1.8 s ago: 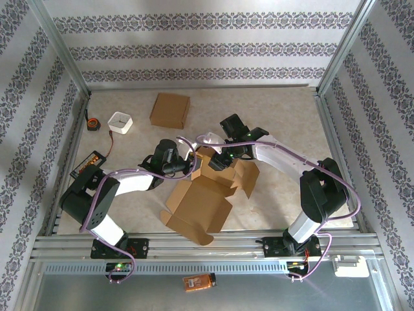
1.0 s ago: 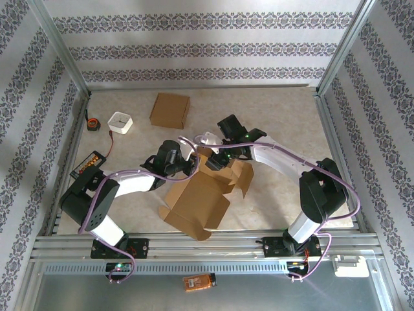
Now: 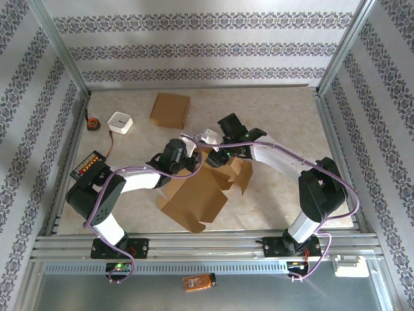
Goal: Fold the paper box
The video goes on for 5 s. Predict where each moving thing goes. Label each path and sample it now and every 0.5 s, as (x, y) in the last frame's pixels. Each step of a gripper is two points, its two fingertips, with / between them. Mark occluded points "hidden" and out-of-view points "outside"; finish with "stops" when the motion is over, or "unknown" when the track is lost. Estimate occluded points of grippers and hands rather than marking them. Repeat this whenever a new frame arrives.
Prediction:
brown cardboard folding box: (203, 187) (203, 186) (206, 188) (207, 183) (207, 174) (207, 176) (208, 175) stops
robot's left gripper: (196, 152)/(199, 154) (194, 150)/(200, 153) (194, 151)/(201, 154) (179, 153)/(194, 160) (144, 154)/(163, 147) (155, 156)/(171, 145) (174, 147)/(186, 137) (181, 147)/(188, 140) (183, 146)/(189, 140) stops
robot's right gripper: (207, 161)/(211, 154) (207, 161)/(211, 153) (208, 161)/(212, 153) (207, 160)/(211, 151) (200, 154)/(200, 143) (198, 157)/(197, 134) (221, 117)/(233, 116) (212, 136)/(228, 141) (207, 138)/(220, 143) (211, 138)/(226, 144) (226, 165)/(242, 170)

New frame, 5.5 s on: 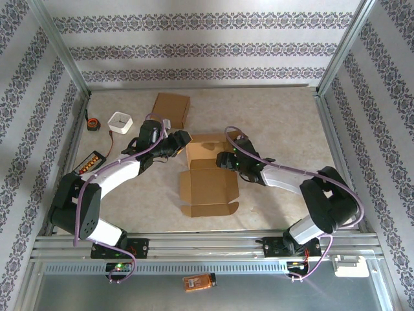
robot's left gripper: (186, 145)/(192, 139) (186, 144)/(191, 139) (186, 144)/(192, 138) (186, 144)/(192, 138) (182, 147)/(193, 138) (178, 147)/(187, 144) (216, 177)/(216, 177) (223, 177)/(223, 177) (224, 175)/(224, 175) (224, 174)/(225, 173) (219, 180)/(223, 179)
robot's right gripper: (220, 159)/(235, 162) (210, 161)/(221, 162) (219, 163)/(236, 163) (236, 156)/(252, 155) (235, 160)/(238, 159) (239, 152)/(240, 152) (240, 152)/(240, 152) (237, 153)/(237, 153) (232, 159)/(233, 159) (230, 165)/(231, 165) (231, 164)/(231, 164)

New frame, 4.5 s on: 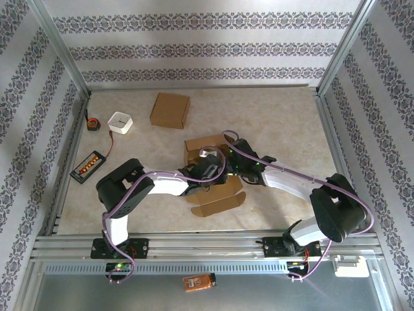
brown cardboard folding box: (213, 175) (212, 175) (212, 175) (213, 175) (218, 175) (221, 175) (222, 174) (222, 174) (222, 175) (223, 172) (226, 168)
robot's left gripper: (224, 173)/(225, 173) (219, 180)/(223, 179) (184, 150)/(195, 144) (184, 151)/(194, 144) (191, 152)/(199, 147) stops
robot's right gripper: (230, 165)/(231, 165) (231, 164)/(231, 164) (230, 164)/(231, 164) (226, 164)/(227, 164) (211, 167)/(215, 166) (222, 161)/(236, 156) (260, 137)/(277, 131) (244, 145)/(251, 132) (231, 152)/(235, 139) (223, 151)/(227, 140) (218, 137)/(220, 134)

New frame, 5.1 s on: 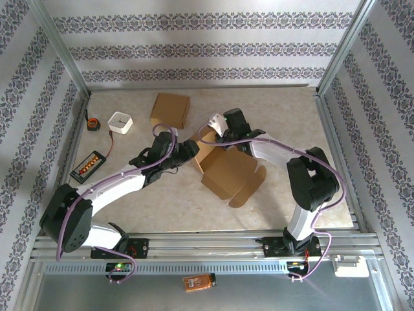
brown cardboard folding box: (227, 167) (207, 171) (204, 172) (204, 167) (230, 146) (231, 151) (225, 164) (224, 167) (224, 167) (224, 167) (223, 160)
robot's left gripper: (190, 152)/(198, 147) (172, 154)/(185, 145) (171, 155)/(181, 147) (173, 154)/(182, 147) (152, 143)/(165, 133) (131, 158)/(146, 147) (138, 164)/(155, 153) (156, 139)/(179, 148) (193, 137)/(201, 160) (207, 128)/(211, 146) (207, 139)/(208, 143)
robot's right gripper: (218, 135)/(219, 134) (208, 142)/(209, 141) (205, 145)/(207, 144) (205, 145)/(206, 145) (229, 121)/(229, 120) (209, 154)/(209, 154) (205, 175)/(199, 171) (222, 147)/(234, 128) (247, 167)/(269, 164) (252, 164)/(260, 163) (252, 162)/(257, 161)

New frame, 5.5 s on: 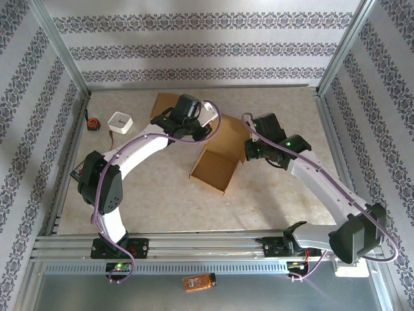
brown cardboard folding box: (221, 152) (224, 131) (226, 136) (229, 140) (231, 143) (234, 147) stops
robot's left gripper: (209, 128)/(210, 128) (205, 112)/(205, 112) (207, 118)/(208, 118) (212, 117)/(212, 117) (213, 127)/(214, 127) (215, 144)/(221, 144) (215, 152)/(225, 152) (211, 136)/(220, 135) (208, 141)/(219, 135) (218, 144)/(223, 140) (205, 148)/(216, 142)
robot's right gripper: (249, 147)/(250, 147) (240, 119)/(241, 119) (241, 126)/(242, 126) (243, 127)/(243, 127) (246, 134)/(246, 134) (244, 141)/(256, 141) (246, 151)/(264, 149) (257, 113)/(275, 115) (250, 133)/(260, 136) (249, 146)/(256, 150) (249, 145)/(256, 149)

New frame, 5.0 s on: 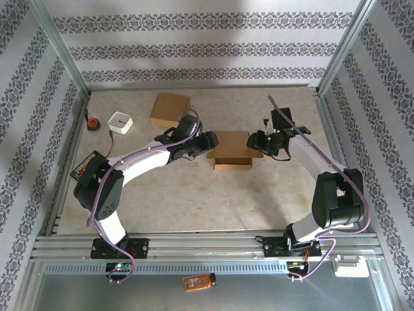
brown cardboard folding box: (234, 150) (234, 150) (234, 152) (234, 152) (234, 155) (210, 165) (211, 163) (211, 161) (211, 158) (206, 150) (198, 150)
robot's left gripper: (205, 148)/(216, 142) (215, 150)/(220, 147) (216, 154)/(221, 152) (210, 149)/(221, 145) (214, 158)/(221, 156) (192, 161)/(201, 157) (172, 170)/(188, 159) (186, 166)/(199, 155) (202, 158)/(206, 152) (194, 149)/(198, 142) (187, 151)/(192, 143)
robot's right gripper: (249, 145)/(256, 149) (247, 147)/(253, 149) (248, 154)/(254, 157) (248, 146)/(262, 150) (244, 157)/(252, 160) (226, 163)/(230, 165) (226, 162)/(228, 163) (229, 162)/(231, 163) (230, 161)/(232, 162) (222, 153)/(238, 144) (209, 174)/(215, 152)

